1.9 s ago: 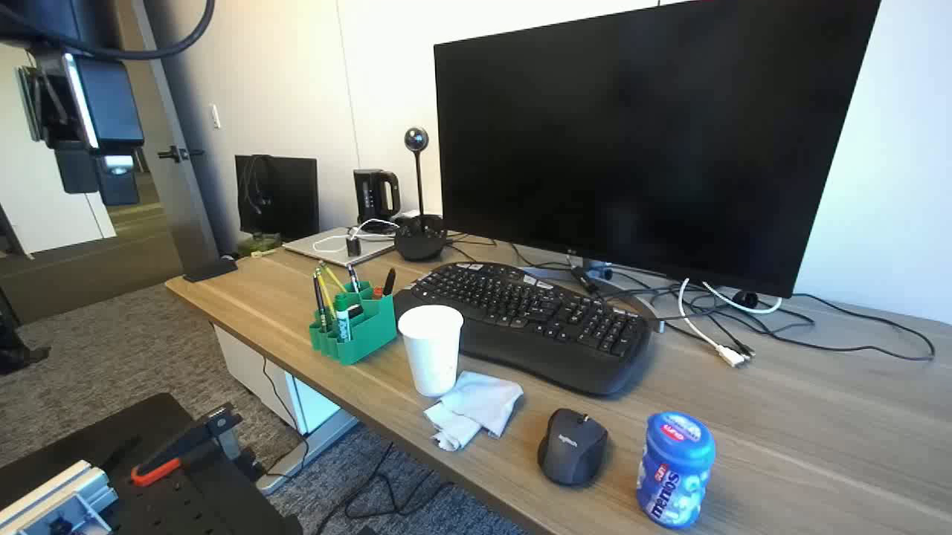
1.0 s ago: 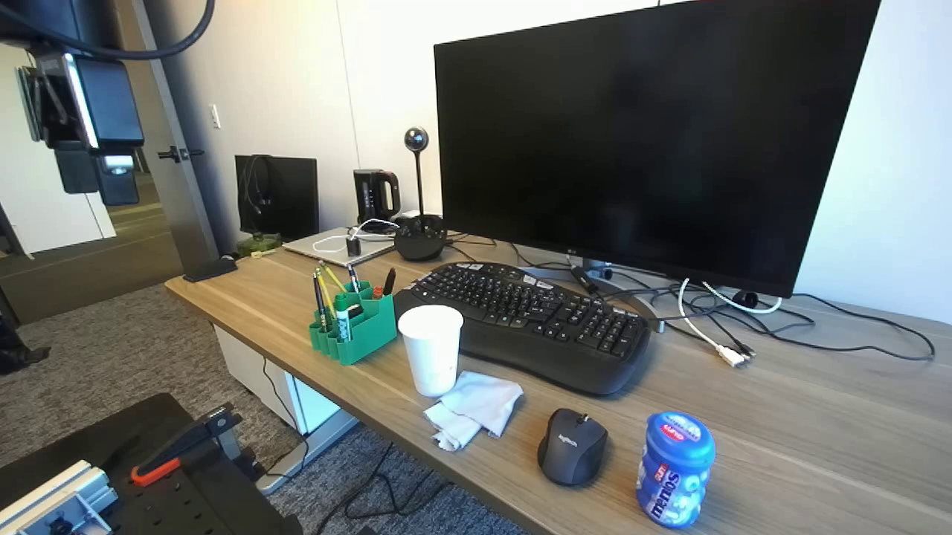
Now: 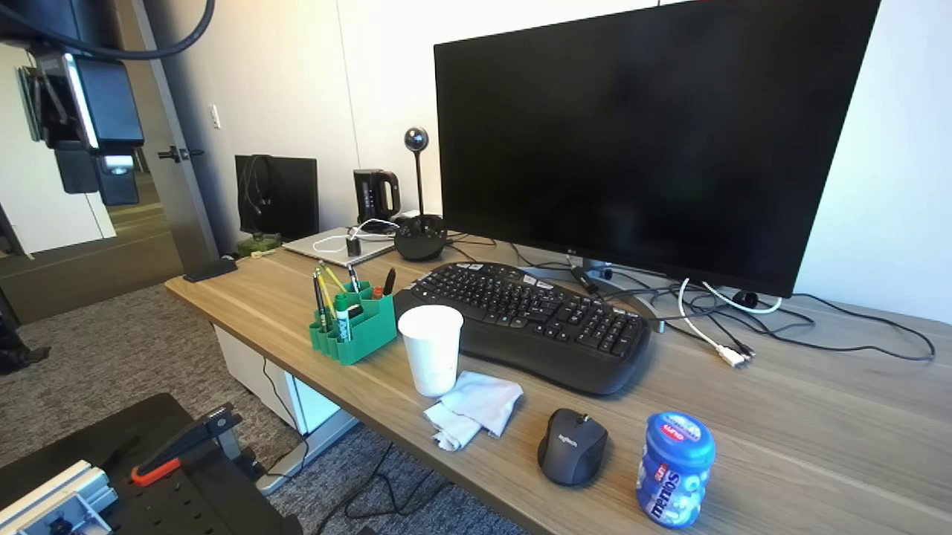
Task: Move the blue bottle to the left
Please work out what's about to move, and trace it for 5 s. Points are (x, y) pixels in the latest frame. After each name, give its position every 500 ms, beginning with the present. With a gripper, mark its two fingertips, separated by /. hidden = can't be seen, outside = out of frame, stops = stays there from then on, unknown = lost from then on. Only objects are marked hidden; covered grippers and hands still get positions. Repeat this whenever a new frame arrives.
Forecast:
gripper: (122, 201)/(85, 192) (122, 201)/(85, 192) (122, 201)/(85, 192) (122, 201)/(85, 192) (122, 201)/(85, 192) (152, 200)/(119, 192) (291, 208)/(254, 202) (364, 227)/(325, 217) (428, 220)/(396, 206) (447, 218)/(414, 203) (445, 223)/(411, 207)

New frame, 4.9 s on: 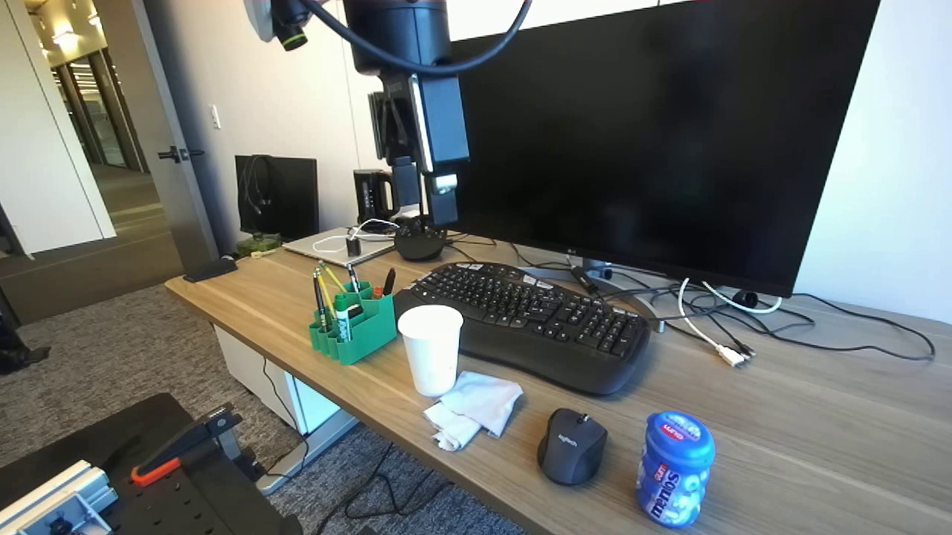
gripper: (445, 221)/(412, 206) (492, 233)/(447, 215) (620, 266)/(550, 239) (718, 310)/(627, 275) (712, 316)/(632, 278) (719, 322)/(642, 282) (718, 324)/(641, 285) (713, 341)/(640, 299) (724, 387)/(652, 336) (731, 443)/(656, 380) (729, 475)/(655, 409)

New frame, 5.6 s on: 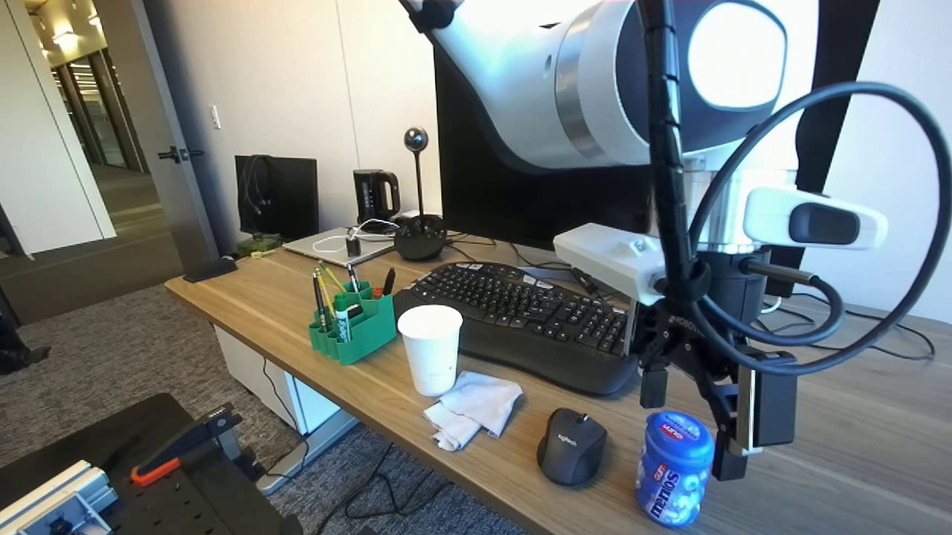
blue Mentos gum bottle: (675, 470) (675, 470) (675, 470) (674, 470) (673, 470) (674, 471) (677, 471) (678, 454) (658, 428) (602, 394) (547, 360)
gripper: (727, 476)/(655, 411) (718, 444)/(654, 386) (720, 456)/(655, 398) (721, 467)/(656, 408) (714, 474)/(656, 420) (704, 472)/(664, 433) (707, 470)/(665, 432) (708, 453)/(666, 418) (695, 415)/(652, 387) (638, 369)/(600, 347) (573, 338)/(536, 321)

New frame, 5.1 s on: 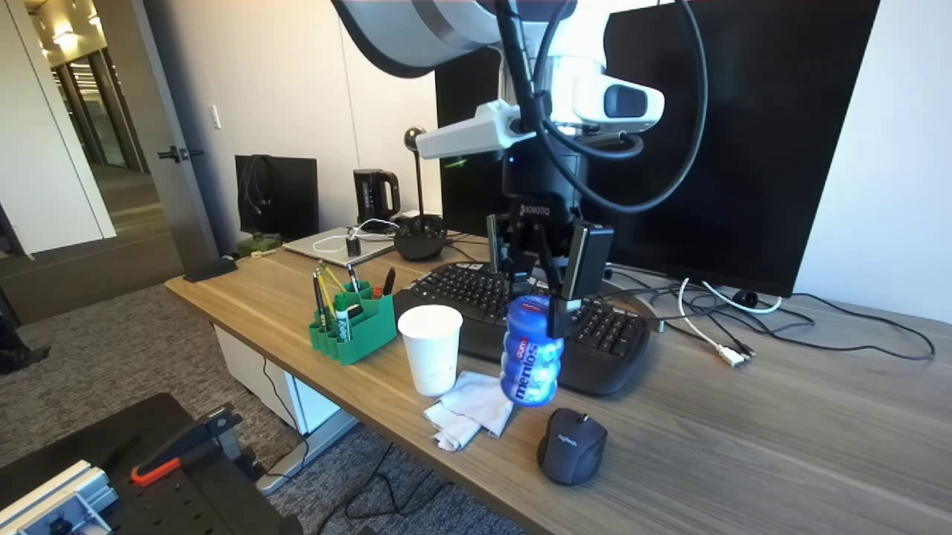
blue Mentos gum bottle: (533, 351) (508, 348) (486, 347) (480, 351) (471, 355) (455, 360) (436, 364) (429, 372) (428, 370) (425, 365) (421, 356)
gripper: (559, 336)/(522, 319) (525, 332)/(491, 317) (505, 335)/(474, 321) (499, 341)/(468, 327) (490, 347)/(460, 331) (472, 349)/(443, 334) (453, 354)/(424, 339) (444, 362)/(417, 346) (442, 366)/(416, 348) (438, 360)/(414, 342) (434, 350)/(411, 332)

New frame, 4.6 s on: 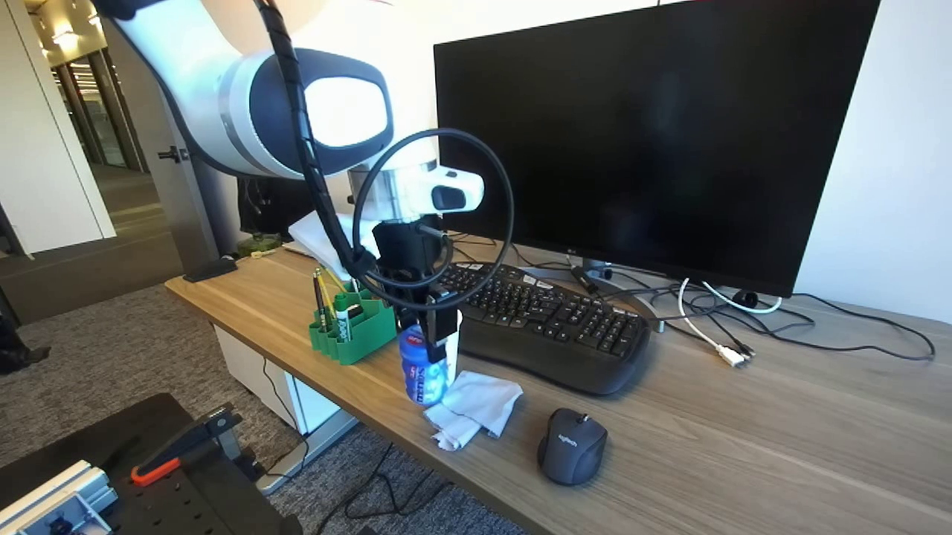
blue Mentos gum bottle: (424, 364) (421, 356) (423, 364) (427, 381) (424, 384) stops
gripper: (437, 358)/(413, 340) (433, 349)/(411, 332) (436, 355)/(413, 338) (439, 373)/(417, 355) (436, 384)/(415, 364) (433, 382)/(411, 363) (433, 382)/(403, 353) (442, 376)/(415, 347) (459, 352)/(435, 324) (469, 346)/(445, 321) (534, 336)/(491, 313)

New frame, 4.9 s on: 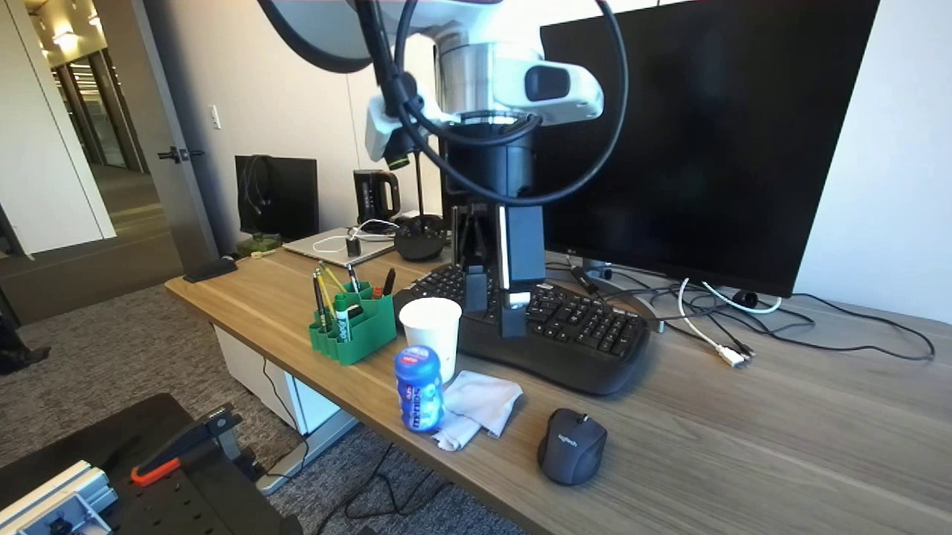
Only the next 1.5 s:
gripper: (512, 336)/(478, 312) (575, 346)/(501, 324) (587, 336)/(496, 315) (566, 311)/(489, 291)

